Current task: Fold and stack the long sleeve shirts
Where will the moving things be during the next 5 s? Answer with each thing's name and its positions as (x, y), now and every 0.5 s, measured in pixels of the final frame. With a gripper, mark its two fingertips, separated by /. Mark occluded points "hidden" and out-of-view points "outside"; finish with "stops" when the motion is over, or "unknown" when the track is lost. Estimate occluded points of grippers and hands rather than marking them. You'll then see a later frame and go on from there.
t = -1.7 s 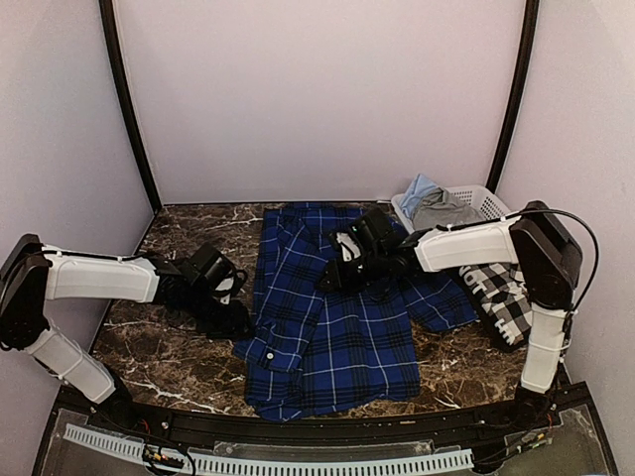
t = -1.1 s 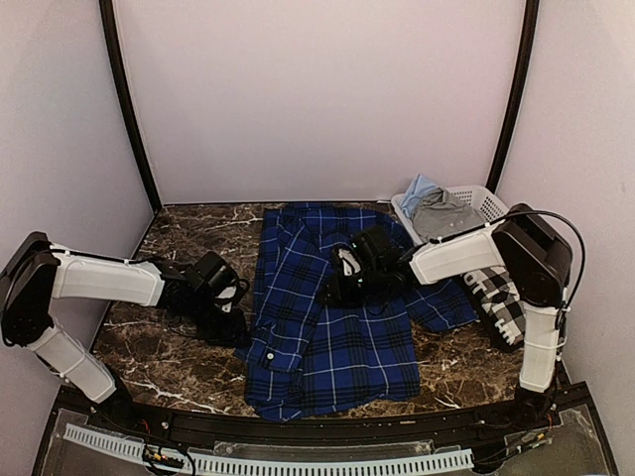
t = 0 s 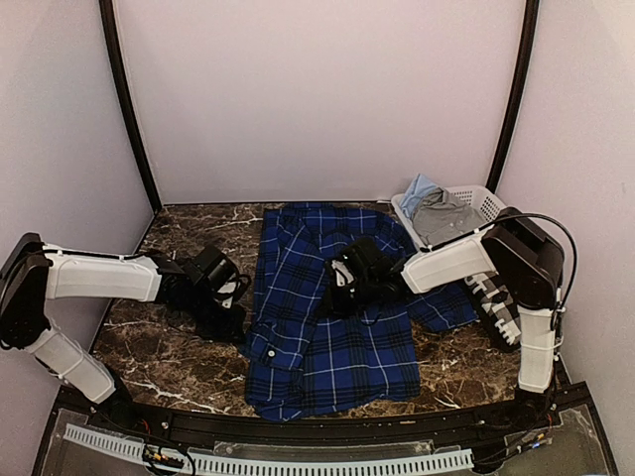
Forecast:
blue plaid long sleeve shirt: (337, 308) (338, 308) (339, 308) (339, 308) (339, 308) (339, 308) (316, 309) (299, 309) stops
robot's left gripper: (244, 341)/(245, 341) (248, 333)/(248, 333) (253, 345)/(254, 345) (245, 340)/(260, 342) (239, 304)/(253, 301) (258, 310)/(260, 309) (231, 307)/(231, 307) (208, 305)/(210, 305) (207, 267)/(223, 262) (228, 255)/(245, 250) (233, 253)/(249, 248)
robot's right gripper: (314, 313)/(314, 313) (320, 313)/(320, 313) (327, 316)/(327, 316) (325, 304)/(329, 304) (324, 288)/(335, 287) (344, 267)/(360, 266) (353, 239)/(390, 240) (386, 245)/(423, 247) (423, 285)/(458, 294) (450, 311)/(478, 328) (458, 314)/(466, 323)

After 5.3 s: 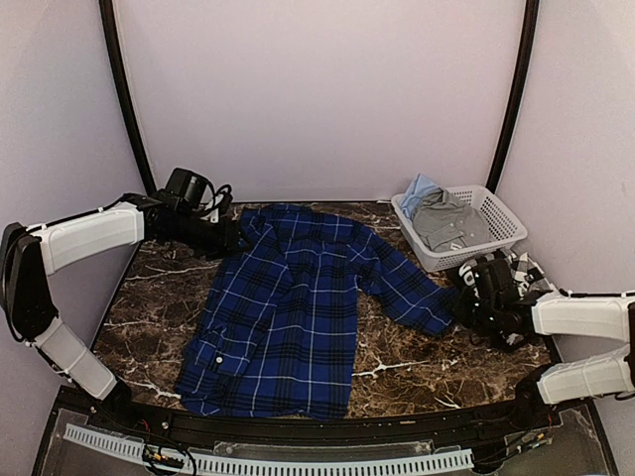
blue plaid long sleeve shirt: (296, 308) (288, 310) (283, 312) (280, 313) (279, 313) (279, 313) (279, 312) (288, 311) (308, 312) stops
robot's left gripper: (238, 252)/(254, 247) (261, 254)/(274, 248) (293, 269)/(306, 264) (300, 277)/(314, 274) (293, 260)/(293, 260) (274, 220)/(275, 220) (276, 199)/(277, 198) (287, 191)/(288, 190) (291, 186)/(292, 186) (294, 178)/(294, 178) (296, 176)/(296, 176)
robot's right gripper: (454, 308)/(454, 308) (393, 256)/(393, 256) (326, 250)/(326, 250) (296, 253)/(296, 253) (309, 251)/(322, 257) (341, 273)/(357, 277) (342, 320)/(354, 321) (358, 312)/(358, 312) (381, 298)/(387, 299) (382, 332)/(397, 333) (391, 367)/(406, 367)

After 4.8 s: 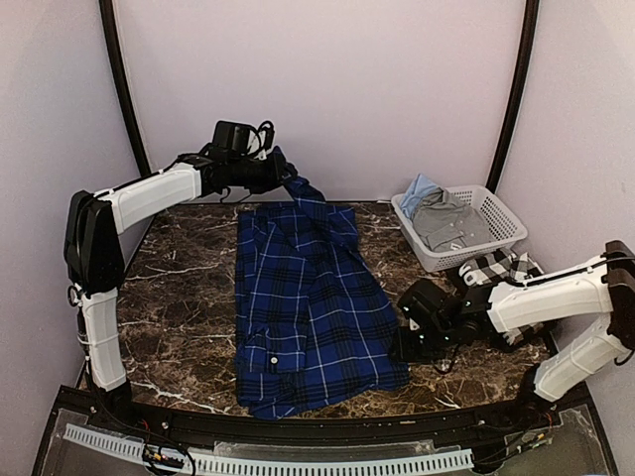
blue plaid long sleeve shirt: (310, 311) (310, 311) (310, 311) (310, 311) (310, 309) (310, 308) (309, 306) (309, 305) (308, 305) (305, 304) (294, 300)
robot's left gripper: (295, 177)/(296, 176) (296, 176)/(297, 175) (296, 175)/(297, 175) (297, 174)/(297, 174) (297, 159)/(298, 159) (293, 156)/(293, 156) (280, 145)/(280, 145) (276, 147)/(277, 146) (275, 146)/(275, 146) (266, 145)/(267, 145) (242, 150)/(243, 149)
robot's right gripper: (390, 355)/(405, 355) (390, 370)/(403, 369) (406, 375)/(417, 376) (398, 371)/(401, 371) (419, 377)/(419, 377) (407, 369)/(420, 369) (398, 364)/(413, 365) (398, 363)/(409, 366) (403, 363)/(403, 363) (401, 363)/(401, 363) (351, 372)/(351, 372)

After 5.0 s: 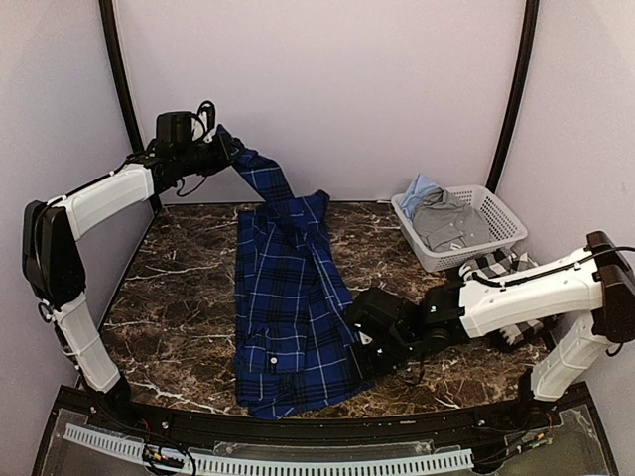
blue plaid long sleeve shirt: (294, 300) (291, 307) (292, 311) (293, 313) stops
robot's left gripper: (242, 150)/(243, 149) (225, 166)/(225, 166) (228, 184)/(229, 183) (225, 219)/(226, 219) (229, 226)/(230, 225) (264, 246)/(264, 246) (285, 265)/(287, 264) (260, 269)/(267, 268) (289, 285)/(303, 288) (322, 299)/(340, 307) (325, 299)/(340, 307)
robot's right gripper: (351, 372)/(351, 372) (321, 369)/(321, 369) (325, 351)/(325, 351) (325, 290)/(325, 290) (318, 306)/(318, 306) (310, 268)/(320, 270) (306, 265)/(319, 267) (312, 272)/(327, 273) (349, 263)/(367, 266) (365, 268)/(383, 272) (368, 265)/(385, 269)

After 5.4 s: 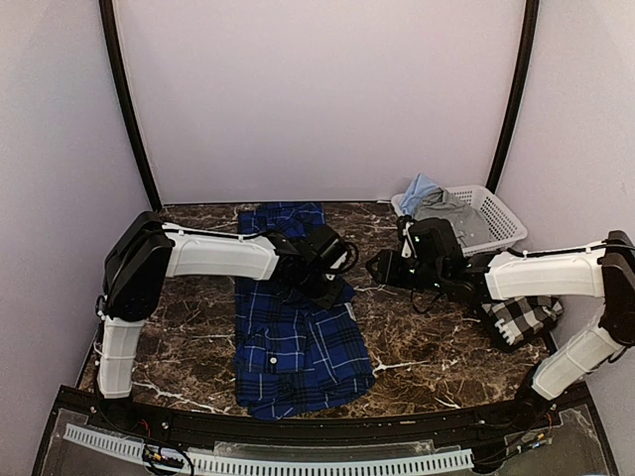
robot's left gripper: (325, 294)/(336, 300) (328, 299)/(343, 307) (329, 302)/(331, 302) (293, 257)/(294, 257) (251, 258)/(264, 258) (252, 241)/(272, 243) (272, 265)/(295, 272) (269, 264)/(289, 270) (272, 262)/(280, 264) (276, 263)/(277, 263) (304, 251)/(304, 251)
robot's right gripper: (368, 265)/(385, 269) (368, 265)/(385, 269) (368, 265)/(385, 269) (361, 271)/(379, 274) (345, 271)/(363, 273) (346, 269)/(364, 271) (352, 263)/(370, 265) (356, 270)/(375, 271) (357, 270)/(375, 272) (357, 270)/(375, 272) (361, 269)/(380, 271)

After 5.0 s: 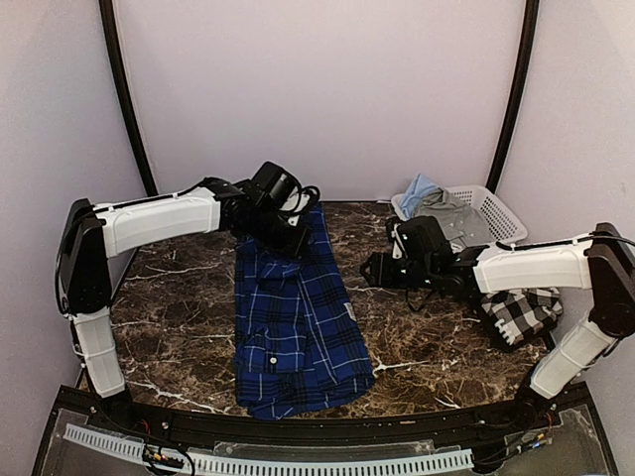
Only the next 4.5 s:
robot's left gripper: (306, 252)/(307, 252) (336, 292)/(336, 292) (343, 320)/(343, 320) (338, 332)/(339, 332) (338, 342)/(338, 342) (340, 322)/(351, 328) (289, 246)/(292, 245) (278, 262)/(280, 261) (276, 256)/(278, 255) (281, 235)/(284, 234)
robot's right gripper: (362, 269)/(381, 271) (384, 260)/(403, 264) (389, 266)/(409, 270) (390, 267)/(409, 271) (390, 270)/(410, 274) (389, 270)/(408, 274) (341, 275)/(357, 277) (314, 304)/(328, 303) (315, 344)/(328, 341) (313, 350)/(326, 346)

